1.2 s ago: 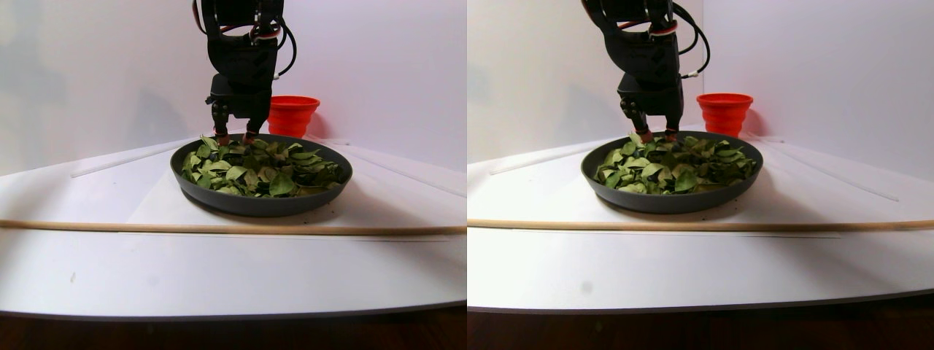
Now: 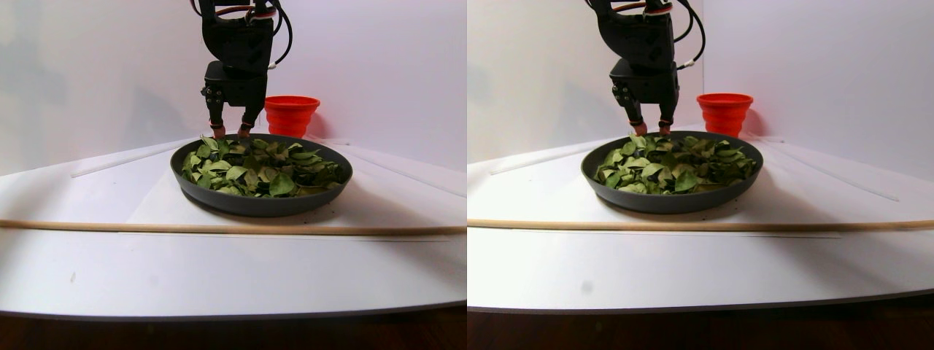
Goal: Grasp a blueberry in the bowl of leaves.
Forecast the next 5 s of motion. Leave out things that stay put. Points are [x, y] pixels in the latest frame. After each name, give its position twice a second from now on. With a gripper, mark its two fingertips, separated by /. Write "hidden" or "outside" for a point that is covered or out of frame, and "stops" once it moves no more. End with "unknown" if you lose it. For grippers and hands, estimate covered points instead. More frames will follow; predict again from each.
gripper: [220, 140]/[242, 139] [220, 141]/[244, 140] [222, 147]/[247, 144] [223, 153]/[247, 150] [224, 159]/[249, 156] [225, 167]/[251, 164] [227, 165]/[252, 162] stops

